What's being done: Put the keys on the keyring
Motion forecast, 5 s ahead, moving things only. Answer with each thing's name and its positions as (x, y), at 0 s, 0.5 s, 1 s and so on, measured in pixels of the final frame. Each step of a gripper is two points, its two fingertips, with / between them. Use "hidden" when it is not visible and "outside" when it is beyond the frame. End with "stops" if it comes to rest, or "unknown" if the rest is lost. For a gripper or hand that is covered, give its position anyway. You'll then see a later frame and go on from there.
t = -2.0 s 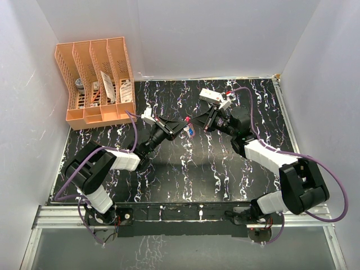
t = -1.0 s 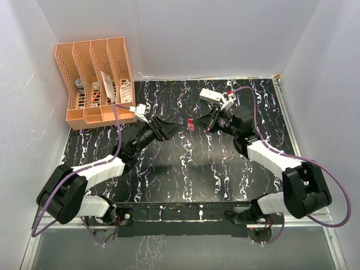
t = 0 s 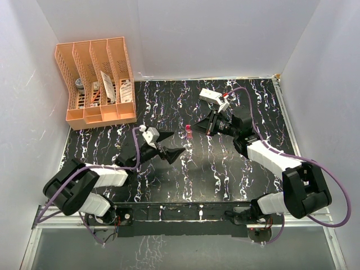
robot's left gripper: (174, 133)/(185, 148) (180, 133)/(190, 148) (184, 129)/(191, 141) (190, 134)/(191, 136) (189, 133)/(190, 134) (189, 133)/(189, 134) (190, 136)/(190, 137) (192, 133)/(192, 134) (192, 130)/(192, 131) (191, 129)/(191, 129) (173, 115)/(184, 127)

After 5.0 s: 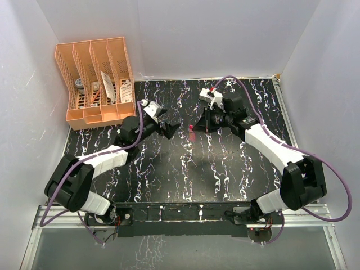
keyring with pink strap: (192, 132) (194, 128) (184, 126) (181, 124) (183, 123) (182, 124) (181, 126) (181, 126) (179, 129) (177, 131) (174, 133)
key with blue tag: hidden (191, 134) (176, 129) hidden (180, 127) hidden hidden hidden hidden (173, 127) (172, 128)
robot's left gripper: (168, 111)/(182, 123) (160, 111)/(176, 122) (157, 112)/(173, 123) (160, 120)/(174, 133) (166, 118)/(179, 132) (172, 121)/(181, 132) (175, 122)/(180, 129) (176, 122)/(179, 125) (178, 123)/(178, 124) (175, 125)/(176, 126) (174, 128)/(174, 128)
robot's right gripper: (192, 129)/(193, 129) (194, 125)/(195, 125) (182, 121)/(183, 121) (180, 116)/(181, 116) (181, 119)/(182, 118) (179, 121)/(180, 121) (178, 122)/(179, 122) (179, 124)/(180, 124) (179, 128)/(179, 127) (176, 133)/(177, 133) (176, 135)/(177, 135)

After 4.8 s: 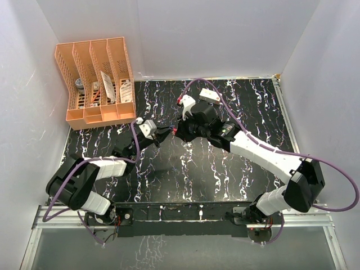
keyring with pink strap: (175, 132) (174, 135) (176, 137) (178, 138) (180, 132) (194, 112) (197, 107) (200, 104) (195, 113) (189, 129) (183, 138)
key with blue tag: (172, 128) hidden hidden hidden (173, 130) hidden hidden (197, 100) (189, 110) (181, 127) (177, 135)
robot's left gripper: (174, 127)/(175, 127) (173, 128)/(173, 129) (174, 129)/(175, 130) (175, 131)/(176, 131) (177, 131)/(178, 133) (167, 123)/(180, 139) (162, 117)/(176, 132) (159, 117)/(175, 132) (157, 117)/(173, 130) stops
robot's right gripper: (175, 134)/(176, 134) (176, 136)/(177, 135) (177, 136)/(178, 136) (179, 136)/(179, 135) (179, 128)/(180, 128) (194, 114)/(195, 114) (194, 111)/(195, 111) (196, 109)/(197, 109) (193, 114)/(194, 113) (190, 125)/(191, 125) (182, 127)/(191, 125)

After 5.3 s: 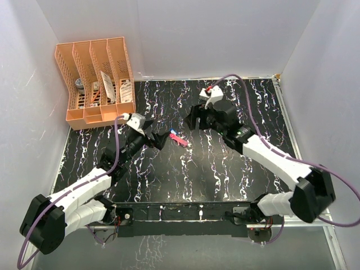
keyring with pink strap: (178, 140) (178, 140) (178, 140) (178, 140) (178, 140) (178, 139) (180, 136) (180, 128) (177, 118) (175, 117) (169, 114)
key with blue tag: (173, 132) (173, 132) (173, 132) (173, 132) (173, 132) (174, 132) (176, 132) (178, 132) hidden (175, 127) (170, 121)
robot's left gripper: (153, 120)/(170, 130) (148, 118)/(165, 119) (144, 118)/(161, 118) (146, 120)/(163, 119) (146, 121)/(163, 120) (146, 121)/(163, 120) (147, 122)/(163, 121) (146, 122)/(163, 121) (140, 121)/(157, 119) stops
robot's right gripper: (185, 118)/(199, 116) (193, 115)/(213, 115) (193, 117)/(212, 116) (180, 141)/(197, 136) (178, 145)/(191, 139) (179, 143)/(187, 140) (183, 141)/(184, 140) (178, 119)/(179, 118) (176, 117)/(177, 116) (176, 117)/(177, 117) (167, 111)/(168, 110)

